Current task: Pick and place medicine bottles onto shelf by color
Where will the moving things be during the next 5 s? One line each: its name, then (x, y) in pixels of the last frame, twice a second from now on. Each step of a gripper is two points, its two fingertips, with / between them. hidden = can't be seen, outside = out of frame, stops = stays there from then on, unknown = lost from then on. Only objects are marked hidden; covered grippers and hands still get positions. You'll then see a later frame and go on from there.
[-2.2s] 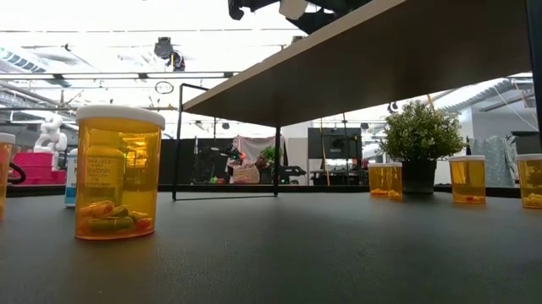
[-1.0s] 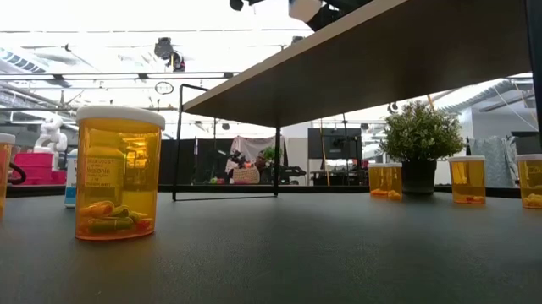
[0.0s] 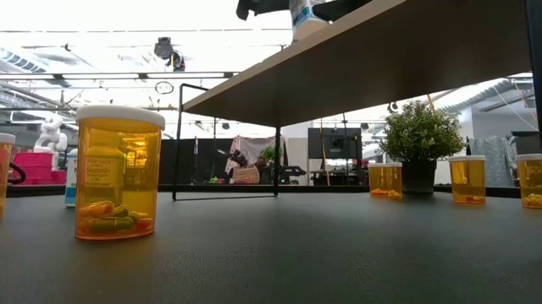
white medicine bottle with blue label: (308, 15) (308, 17) (303, 24) (290, 43) hidden hidden hidden hidden hidden hidden hidden
left gripper: (298, 8)/(320, 0) (296, 4)/(320, 0) (292, 13)/(316, 1) (282, 36)/(307, 25) (271, 62)/(297, 52) (259, 78)/(286, 68) (261, 76)/(287, 67) (266, 69)/(289, 60) (270, 62)/(290, 52) (221, 31)/(235, 15) (158, 32)/(171, 10)
right gripper: (298, 26)/(313, 9) (298, 29)/(312, 12) (304, 27)/(318, 10) (328, 25)/(340, 6) (344, 25)/(354, 4) (345, 25)/(355, 4) (345, 25)/(355, 4) (345, 25)/(355, 4) (345, 25)/(355, 4) (345, 25)/(355, 4) (342, 16)/(353, 3)

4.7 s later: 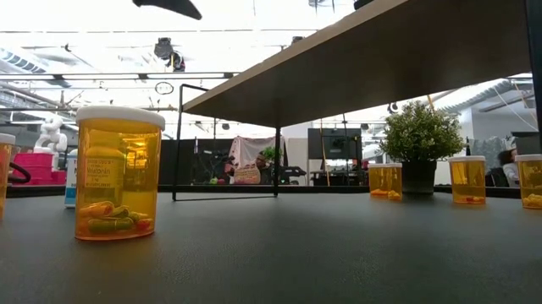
white medicine bottle with blue label: (96, 170) (96, 170) (96, 170) (96, 170) (100, 169) (110, 168) (116, 168) (116, 169) (112, 173) (103, 184) (102, 187)
left gripper: (201, 19)/(213, 0) (138, 57)/(155, 42) (91, 121)/(115, 121) (91, 139)/(122, 137) (93, 150)/(124, 147) (98, 152)/(122, 148) (97, 129)/(114, 126) (101, 94)/(121, 92) (116, 118)/(138, 118) (118, 146)/(135, 146) (104, 151)/(119, 153)
right gripper: (345, 25)/(355, 4) (341, 18)/(350, 2) (339, 24)/(340, 0) (343, 22)/(348, 0) (346, 21)/(353, 0) (348, 20)/(356, 0) (344, 22)/(349, 0) (339, 24)/(340, 2) (340, 22)/(344, 4) (342, 14)/(352, 1) (342, 13)/(354, 0)

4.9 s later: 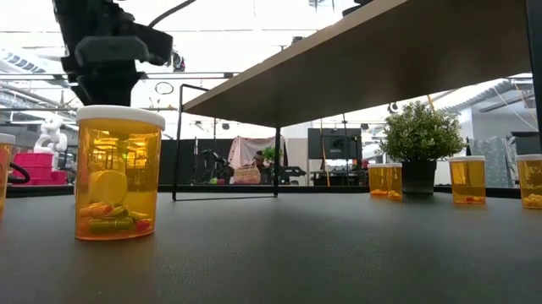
white medicine bottle with blue label: (102, 187) (102, 187) (101, 187) (101, 187) (101, 187) (96, 187) (73, 187) (73, 187) (77, 187) (97, 174) (127, 109)
left gripper: (107, 148)/(121, 148) (94, 165)/(109, 171) (77, 163)/(69, 167) (97, 159)/(76, 166) (112, 163)/(115, 168) (112, 170)/(120, 175) (94, 143)/(112, 143) (78, 165)/(87, 162) (68, 187)/(62, 192) (77, 179)/(75, 184) (96, 111)/(105, 106)
right gripper: (342, 13)/(354, 0) (343, 13)/(354, 1) (343, 13)/(354, 1) (343, 13)/(354, 1) (343, 13)/(354, 1) (343, 13)/(354, 1) (343, 14)/(354, 1) (343, 14)/(355, 2) (343, 13)/(354, 1) (335, 17)/(346, 4) (293, 30)/(306, 16)

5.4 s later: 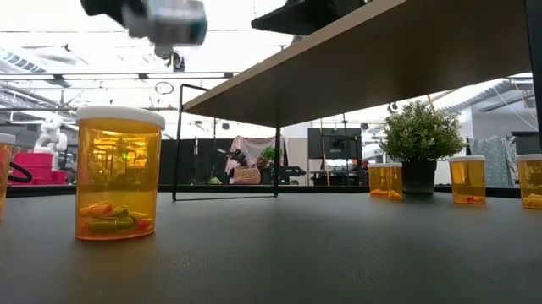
white medicine bottle with blue label: (166, 21) (205, 7) (218, 11) (230, 14) (243, 21) (252, 23) (261, 15) (270, 3) hidden hidden hidden
left gripper: (137, 30)/(147, 17) (171, 17)/(185, 0) (185, 22)/(199, 10) (199, 27)/(214, 19) (212, 34)/(227, 28) (222, 37)/(236, 31) (229, 27)/(244, 19) (236, 14)/(252, 5) outside outside outside
right gripper: (252, 25)/(274, 12) (242, 17)/(245, 4) (245, 13)/(252, 2) (247, 9)/(260, 0) (255, 20)/(261, 5) (260, 26)/(261, 8) (267, 18)/(270, 5) (277, 8)/(283, 0) outside outside outside

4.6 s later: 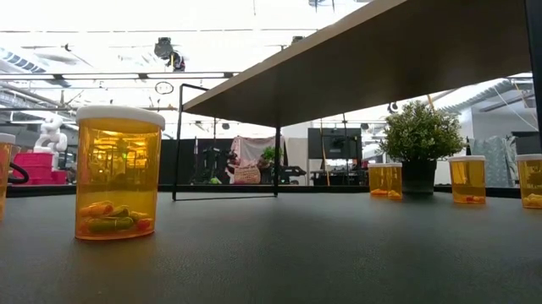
white medicine bottle with blue label: hidden hidden hidden hidden hidden hidden (241, 30) (240, 68) (239, 75) stops
left gripper: outside outside outside outside outside outside (228, 32)/(254, 22) (229, 72)/(257, 66) (227, 77)/(253, 70) (227, 72)/(253, 65) (225, 51)/(247, 40)

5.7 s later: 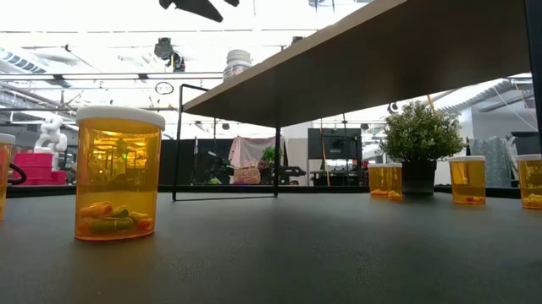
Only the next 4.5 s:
left gripper: (222, 21)/(238, 6) (201, 34)/(217, 30) (197, 72)/(213, 71) (196, 95)/(212, 94) (196, 106)/(211, 105) stops
right gripper: outside outside (355, 115)/(365, 113) (351, 120)/(362, 123) (365, 123)/(373, 129) (380, 138)/(385, 141) (384, 155)/(388, 157) (384, 165)/(388, 167) stops

